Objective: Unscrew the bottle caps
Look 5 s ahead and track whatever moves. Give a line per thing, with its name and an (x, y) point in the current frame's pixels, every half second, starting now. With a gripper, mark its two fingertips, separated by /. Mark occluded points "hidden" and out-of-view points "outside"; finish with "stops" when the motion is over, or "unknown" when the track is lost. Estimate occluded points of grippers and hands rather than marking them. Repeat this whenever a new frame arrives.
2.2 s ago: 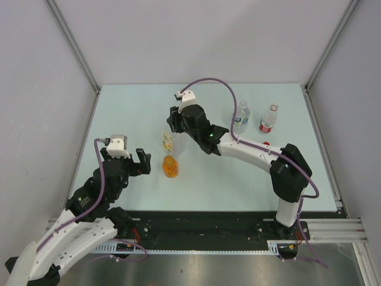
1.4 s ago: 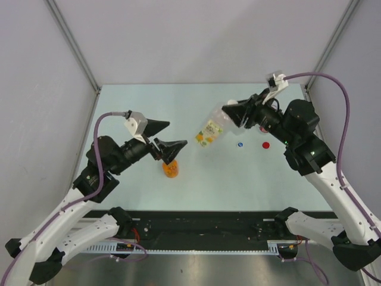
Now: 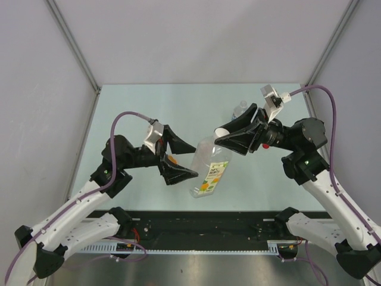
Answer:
large clear juice bottle with fruit label: (210, 165) (210, 165) (208, 171) (211, 181) (211, 184) (210, 183) (210, 184) (208, 177) (199, 152) (188, 137) (190, 138)
white bottle cap: (221, 133) (218, 133) (211, 139) (217, 149) (218, 152) (215, 153) (215, 155) (214, 149) (209, 125) (198, 114) (201, 116)
robot's left gripper: (197, 151)/(198, 173) (198, 149)/(200, 172) (198, 154)/(198, 178) (201, 163)/(194, 188) (206, 162)/(197, 186) (216, 175)/(203, 199) (217, 180)/(207, 200) (214, 178)/(207, 199) (192, 143)/(205, 157) (176, 139)/(192, 150) (177, 140)/(193, 151)
robot's right gripper: (215, 139)/(215, 131) (211, 137)/(212, 129) (204, 145)/(203, 136) (214, 156)/(207, 146) (215, 161)/(207, 151) (213, 160)/(204, 150) (211, 160)/(203, 151) (222, 151)/(211, 128) (225, 107)/(236, 99) (207, 115)/(224, 113) (198, 117)/(215, 115)

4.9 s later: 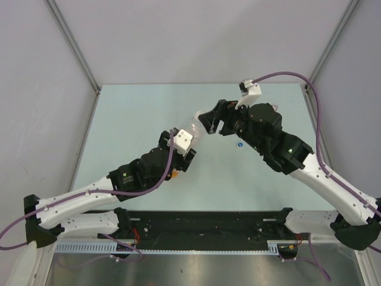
large clear juice bottle with fruit label: (189, 138) (190, 140) (189, 142) (203, 176) (205, 200) (206, 201) (203, 174) (194, 145) (194, 137) (198, 135) (200, 137)
white bottle cap: (201, 116) hidden (202, 120) (215, 152) (226, 178) (228, 180) (219, 152) (206, 118) (208, 115) (212, 116) hidden
robot's left gripper: (176, 139)/(193, 150) (178, 141)/(194, 152) (178, 141)/(193, 153) (200, 167)/(203, 188) (208, 193)/(199, 213) (209, 196)/(198, 215) (204, 169)/(203, 191) (189, 142)/(200, 159) (182, 139)/(198, 151) (184, 139)/(200, 150) (185, 140)/(201, 152)
robot's right gripper: (200, 116)/(217, 114) (199, 116)/(208, 115) (199, 118)/(205, 116) (209, 152)/(210, 141) (223, 182)/(218, 170) (228, 187)/(221, 175) (226, 163)/(223, 135) (229, 132)/(238, 112) (220, 107)/(234, 107) (212, 111)/(228, 111) (207, 115)/(220, 115)

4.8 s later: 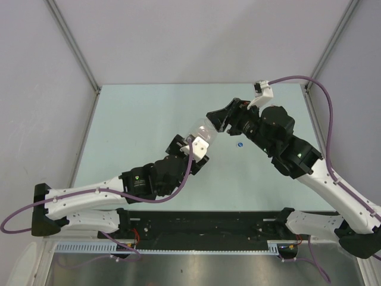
large clear juice bottle with fruit label: (199, 136) (200, 137) (203, 151) (207, 185) (210, 201) (210, 201) (207, 194) (198, 177) (174, 148) (164, 139) (164, 141)
white bottle cap: hidden hidden (222, 132) (230, 163) (238, 182) (240, 185) (243, 172) (250, 105) hidden hidden hidden
robot's left gripper: (185, 140)/(201, 152) (185, 140)/(201, 152) (191, 146)/(204, 162) (210, 182)/(204, 203) (214, 196)/(202, 214) (214, 194)/(202, 212) (212, 187)/(202, 207) (197, 167)/(196, 189) (166, 135)/(180, 150) (158, 134)/(173, 147) (158, 136)/(172, 149)
robot's right gripper: (208, 114)/(221, 114) (209, 116)/(217, 116) (210, 126)/(216, 122) (221, 173)/(218, 159) (234, 193)/(226, 178) (236, 193)/(227, 179) (240, 184)/(233, 170) (240, 103)/(247, 99) (223, 130)/(232, 129) (214, 139)/(222, 138) (210, 151)/(218, 150)

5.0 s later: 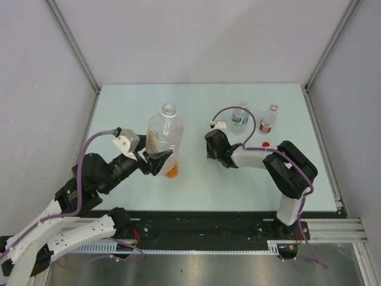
large clear juice bottle with fruit label: (164, 141) (164, 142) (165, 142) (169, 142) (198, 156) (204, 164) (204, 164) (204, 163) (205, 158) (203, 130) (204, 117)
robot's left gripper: (158, 136)/(172, 149) (158, 138)/(172, 151) (158, 138)/(173, 151) (161, 137)/(176, 150) (192, 152)/(200, 170) (199, 157)/(204, 176) (199, 157)/(204, 175) (199, 156)/(204, 174) (190, 145)/(201, 168) (137, 125)/(159, 146) (133, 132)/(156, 150)
robot's right gripper: (210, 150)/(218, 150) (208, 146)/(216, 146) (206, 146)/(217, 146) (205, 124)/(220, 123) (219, 121)/(232, 112) (212, 139)/(224, 128) (214, 144)/(222, 135) (216, 143)/(221, 138) (217, 142)/(223, 136) (206, 112)/(215, 110) (201, 93)/(210, 91)

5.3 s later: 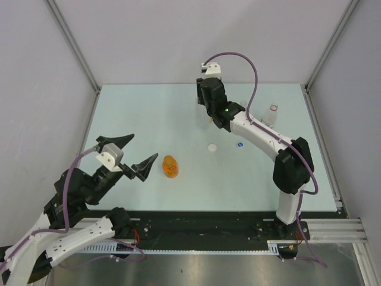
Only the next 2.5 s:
robot's left gripper: (136, 134)/(158, 152) (137, 136)/(159, 153) (140, 136)/(161, 154) (140, 136)/(162, 154) (146, 135)/(169, 148) (137, 140)/(159, 140)
robot's right gripper: (203, 91)/(211, 90) (203, 95)/(211, 94) (204, 95)/(215, 94) (202, 95)/(218, 93) (215, 83)/(238, 82) (248, 137)/(270, 135)

